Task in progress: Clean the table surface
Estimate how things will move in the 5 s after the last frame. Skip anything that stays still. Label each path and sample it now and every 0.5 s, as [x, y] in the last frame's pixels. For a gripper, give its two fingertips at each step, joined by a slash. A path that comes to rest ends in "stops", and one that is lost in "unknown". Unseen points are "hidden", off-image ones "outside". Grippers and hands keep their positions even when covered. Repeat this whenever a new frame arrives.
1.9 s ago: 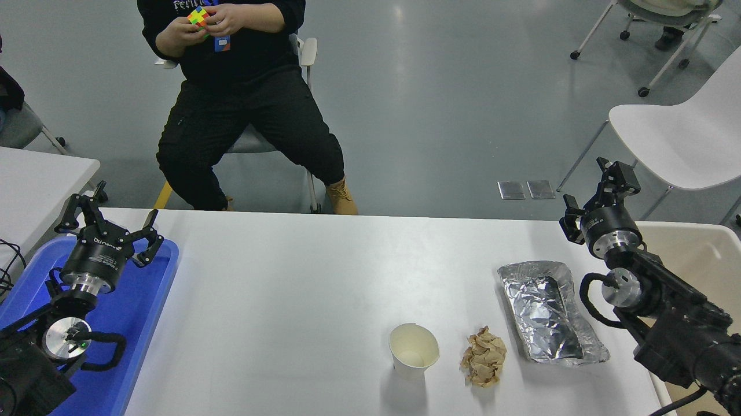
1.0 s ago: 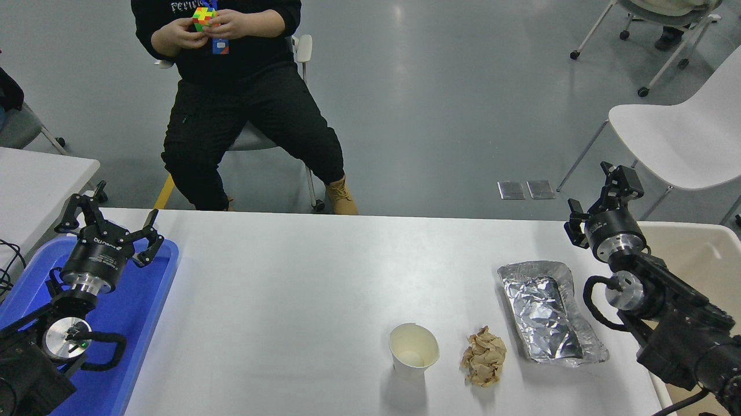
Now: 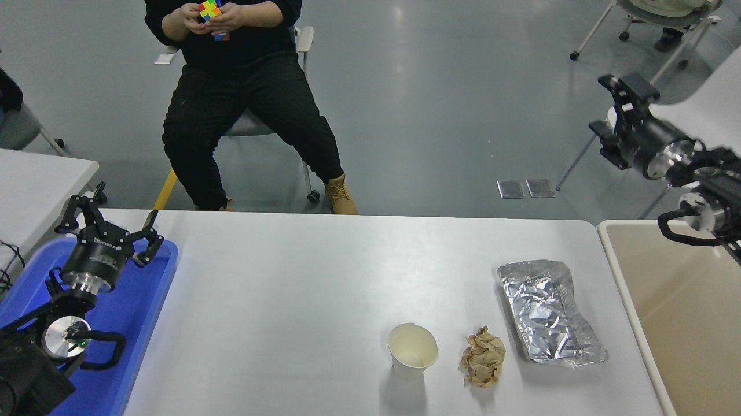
white paper cup: [413, 350] [413, 350] [413, 350] [413, 350] [413, 350] [413, 350] [413, 350] [415, 346] [403, 334] [339, 272] [328, 139]
robot's right gripper: [599, 71]/[592, 114] [505, 102]/[537, 118] [402, 164]/[439, 155] [389, 267]/[420, 241] [410, 322]/[435, 289] [415, 338]/[439, 304] [416, 348]/[434, 324] [418, 337]/[418, 337] [415, 330]/[415, 330] [346, 266]/[346, 266] [341, 143]/[341, 143]

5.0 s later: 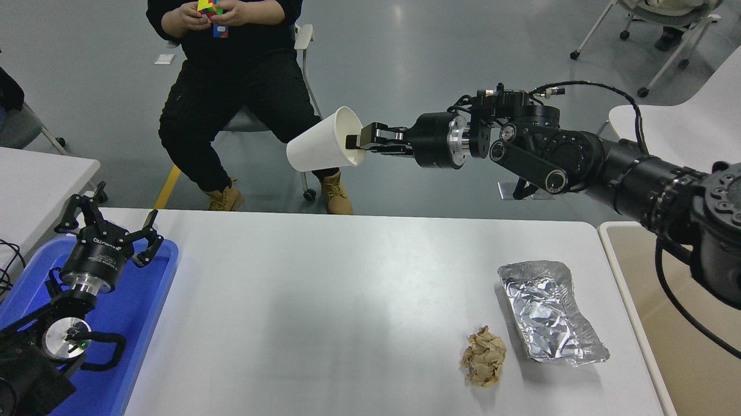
white paper cup: [326, 141] [416, 55] [569, 103] [690, 171] [735, 229] hidden [696, 314] [687, 319] [700, 316] [683, 328] hidden
robot's right gripper: [341, 145]/[341, 145] [433, 59]/[433, 59] [602, 99]/[602, 99] [719, 182]/[719, 182] outside outside [697, 327]/[697, 327] [693, 331]/[693, 331] [700, 308]/[733, 345] [704, 300]/[740, 342] [706, 287]/[740, 329]

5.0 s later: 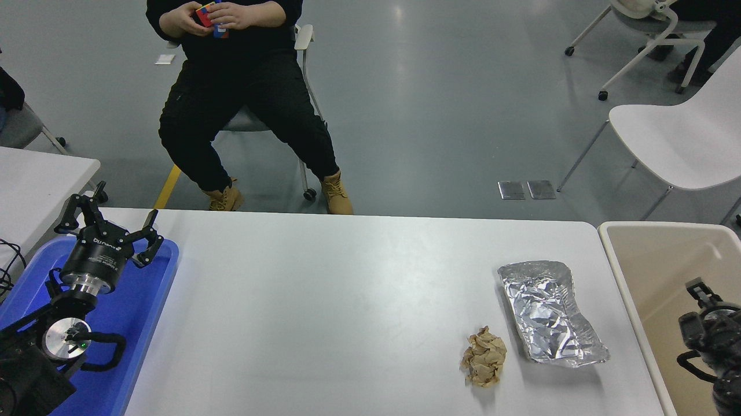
robot's right gripper: [706, 286]/[740, 328] [722, 221]/[739, 265] [729, 131]/[725, 180] [699, 50]/[677, 103] outside/[654, 51] [674, 9]/[633, 61] [636, 91]/[600, 131] [618, 136]/[584, 171] [618, 141]/[586, 177] [625, 121]/[612, 161] [583, 144]/[608, 170]

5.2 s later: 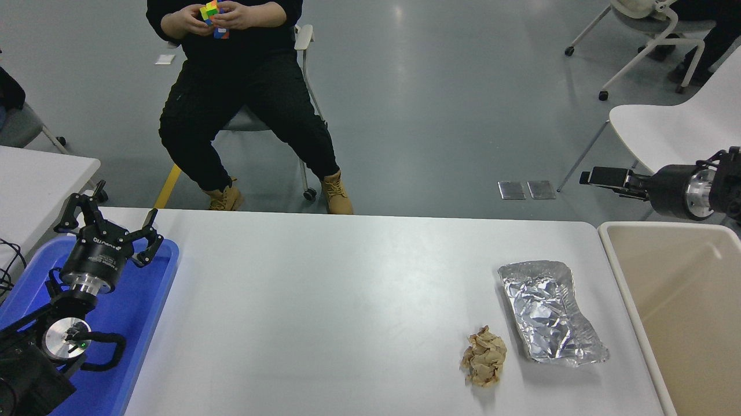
aluminium foil tray: [550, 314] [550, 314] [550, 314] [550, 314] [550, 314] [548, 313] [546, 307] [520, 253] [475, 169] [544, 107] [673, 111]
robot's right gripper: [578, 172]/[613, 186] [554, 249]/[592, 242] [552, 290]/[588, 282] [551, 316]/[586, 308] [559, 327]/[574, 323] [563, 328]/[563, 328] [562, 322]/[562, 322] [534, 273]/[534, 273] [488, 197]/[488, 197] [548, 122]/[548, 122] [677, 133]/[677, 133]

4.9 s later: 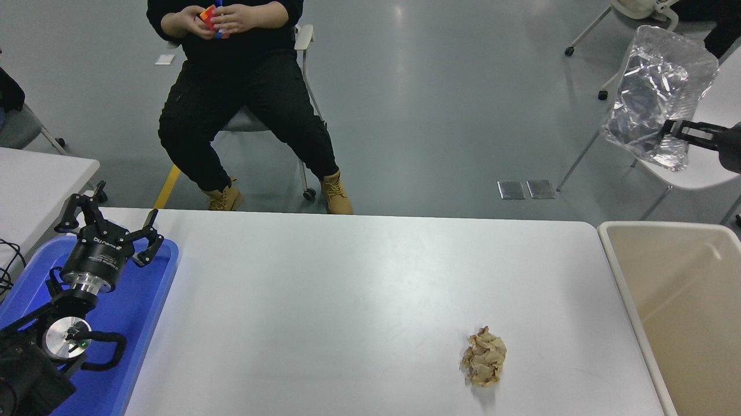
aluminium foil tray: [659, 97] [729, 167] [740, 235] [736, 280] [710, 304] [697, 316] [658, 335] hidden hidden hidden hidden
robot's right gripper: [654, 123]/[654, 123] outside outside outside [715, 338]/[715, 338] [706, 345]/[706, 345] [700, 319]/outside [709, 290]/[739, 330] outside outside/[735, 110] outside/[669, 49]

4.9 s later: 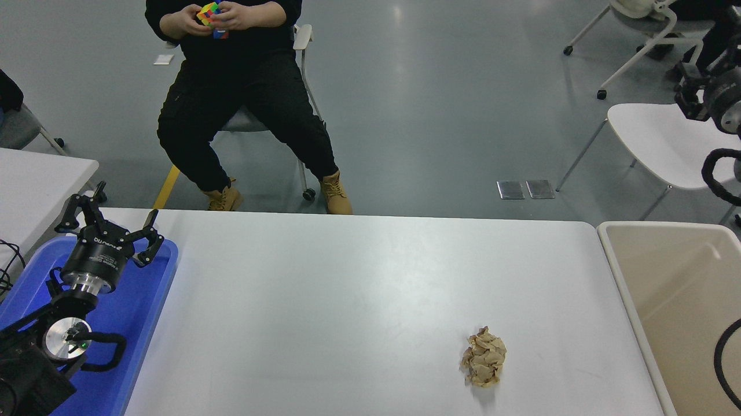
robot's right gripper: outside/[685, 48] [657, 38]/[616, 83] [617, 120]/[581, 154] [610, 148]/[576, 180] [627, 134]/[597, 170] [605, 116]/[601, 153] [508, 182]/[539, 188] [499, 277]/[529, 257] [477, 337]/[502, 308] [474, 366]/[498, 336] [470, 371]/[495, 344]

